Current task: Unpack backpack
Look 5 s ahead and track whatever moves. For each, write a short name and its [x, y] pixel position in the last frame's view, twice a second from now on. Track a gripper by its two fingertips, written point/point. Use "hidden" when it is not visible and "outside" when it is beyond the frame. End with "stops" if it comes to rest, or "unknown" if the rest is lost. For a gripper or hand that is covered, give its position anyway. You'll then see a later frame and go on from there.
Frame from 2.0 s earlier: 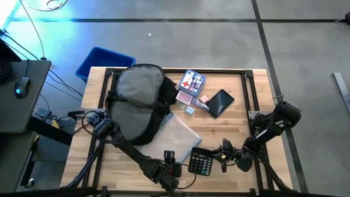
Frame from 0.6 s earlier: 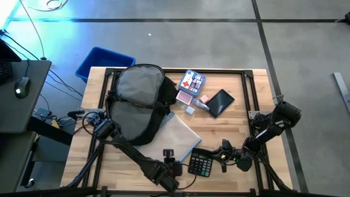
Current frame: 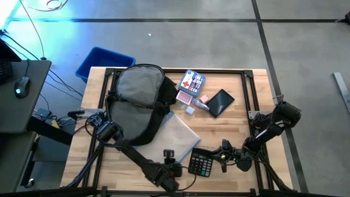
black calculator: [201, 163] [201, 163] [201, 163] [201, 163] [198, 163] [193, 166] [187, 161] [180, 144] [174, 141] [171, 144] [168, 145]
robot's left gripper: [177, 161]/[177, 165] [176, 162]/[176, 162] [173, 160]/[173, 164] [166, 159]/[166, 163] [161, 156]/[161, 159] [175, 150]/[175, 150] [178, 147]/[178, 147] [176, 155]/[176, 155] stops
robot's right gripper: [208, 155]/[208, 154] [208, 155]/[208, 154] [208, 155]/[208, 154] [208, 155]/[208, 154] [208, 156]/[208, 155] [198, 160]/[199, 159] [192, 153]/[192, 152] [189, 136]/[189, 136] [178, 136]/[180, 134] [182, 151]/[185, 145] [178, 164]/[178, 163]

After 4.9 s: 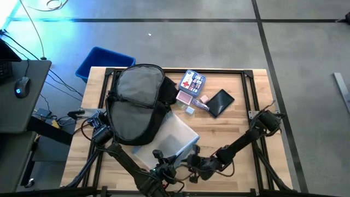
black calculator: [169, 147] [164, 140] stops
purple correction tape: [200, 105] [200, 105] [200, 105] [200, 105] [199, 120] [197, 140] [195, 159] [179, 138] [174, 133] [172, 131] [170, 130]
robot's left gripper: [176, 156]/[176, 156] [176, 157]/[176, 157] [176, 157]/[176, 157] [169, 152]/[169, 152] [168, 153]/[168, 153] [168, 153]/[168, 153] [168, 153]/[168, 153] [169, 154]/[169, 154] [168, 155]/[168, 155] [168, 155]/[168, 155] [165, 154]/[165, 154]
robot's right gripper: [180, 164]/[181, 161] [167, 146]/[167, 146] [175, 156]/[175, 156] [195, 142]/[198, 136] [203, 113]/[207, 108] [205, 112]/[205, 111] [200, 161]/[200, 161] [189, 137]/[189, 137] [178, 128]/[181, 124] [185, 151]/[187, 144] [201, 120]/[206, 115]

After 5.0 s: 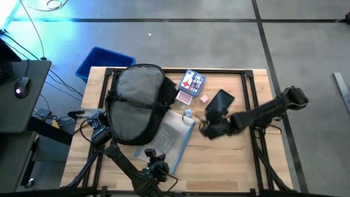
small pink eraser: [205, 99] [205, 99] [205, 99] hidden [196, 143] hidden hidden [161, 157] stops
robot's left gripper: [165, 154]/[165, 154] [162, 154]/[162, 154] [165, 152]/[165, 152] [164, 152]/[164, 152] [162, 155]/[162, 155] [160, 165]/[160, 165] [159, 170]/[159, 170] [159, 170]/[159, 170] [159, 170]/[159, 170] [157, 166]/[157, 166] [155, 153]/[155, 153]
robot's right gripper: [201, 120]/[206, 115] [202, 101]/[210, 95] [201, 104]/[208, 98] [201, 106]/[204, 102] [198, 140]/[199, 135] [175, 151]/[176, 145] [158, 147]/[161, 137] [170, 148]/[174, 136] [202, 136]/[206, 126] [194, 116]/[201, 108] [181, 102]/[187, 95]

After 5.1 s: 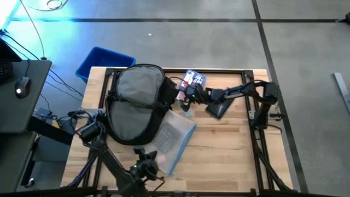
clear box with pink contents: [184, 98] [184, 98] hidden [195, 138] [176, 146] [167, 144] [162, 142] [159, 146] stops
small light blue block: [188, 113] [191, 116] [198, 123] [200, 126] [201, 126] [201, 126] [201, 126] [201, 126] [201, 126] hidden hidden
pale green packet: [183, 103] [185, 106] [192, 113] [194, 116] stops
robot's left gripper: [156, 151]/[156, 151] [158, 147]/[158, 147] [158, 148]/[158, 148] [157, 150]/[157, 150] [157, 156]/[157, 156] [157, 167]/[157, 167] stops
robot's right gripper: [180, 100]/[185, 93] [183, 106]/[187, 97] [190, 108]/[192, 105] [197, 132]/[198, 131] [180, 151]/[181, 149] [170, 142]/[171, 140] [162, 138]/[164, 135] [164, 137]/[168, 130] [182, 150]/[184, 142] [197, 128]/[204, 122] [199, 131]/[206, 125]

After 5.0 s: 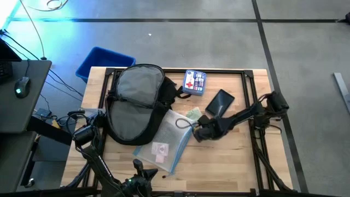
pale green packet: [194, 115] [194, 115] [194, 114] [194, 114] [195, 114] [193, 111] [194, 116] [191, 136] [175, 141] [165, 139] [164, 138]
robot's left gripper: [158, 169]/[158, 169] [158, 169]/[158, 169] [158, 170]/[158, 170] [158, 170]/[158, 170] [158, 170]/[158, 170] [158, 170]/[158, 170] [158, 170]/[158, 170] [157, 170]/[157, 170] [152, 175]/[152, 175] [145, 184]/[145, 184] [150, 187]/[150, 187]
robot's right gripper: [199, 131]/[206, 125] [193, 148]/[196, 144] [180, 125]/[184, 122] [172, 126]/[180, 118] [188, 134]/[195, 124] [192, 117]/[200, 110] [197, 118]/[198, 117] [197, 145]/[197, 145] [177, 142]/[177, 142] [166, 136]/[166, 136] [174, 146]/[176, 137]

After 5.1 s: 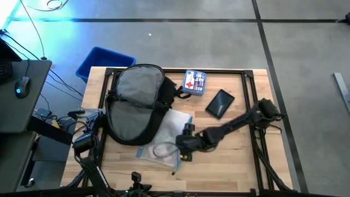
translucent zip pouch with blue trim: [166, 138] [166, 138] [166, 138] [166, 138] [167, 139] [168, 140] [167, 143] [167, 145] [179, 145] [182, 143] [181, 141]
black calculator: [166, 135] [166, 135] [166, 135] [166, 135] [166, 135] [166, 138] [164, 142] [164, 143] [176, 143] [178, 141] [176, 139]
small pink eraser: [166, 158] [167, 158] [167, 158] [168, 156] [170, 152] [171, 153] [169, 158] [168, 161] [177, 161] [177, 159] [174, 157]
clear box with pink contents: [157, 150] [157, 150] [157, 150] [158, 150] [158, 150] [157, 151] [154, 153] [152, 154] [163, 151] [164, 148] [163, 146]
pale green packet: [164, 138] [165, 139] [165, 139] [165, 139] [165, 138] [165, 139] [164, 142] [164, 144] [176, 143] [177, 141] [176, 139]
robot's left gripper: [152, 186]/[152, 186] [161, 175]/[161, 176] [175, 165]/[174, 171] [178, 159]/[178, 161] [178, 161]/[178, 161] [178, 162]/[178, 162] [166, 180]/[166, 180] [148, 169]/[148, 169] [154, 176]/[154, 176] [154, 177]/[154, 178] [156, 171]/[156, 176]
robot's right gripper: [178, 147]/[179, 138] [193, 143]/[194, 134] [191, 169]/[192, 161] [190, 177]/[191, 169] [180, 169]/[182, 162] [179, 164]/[179, 163] [192, 147]/[192, 147] [209, 133]/[209, 133] [227, 140]/[229, 139] [206, 173]/[207, 165] [192, 164]/[190, 159]

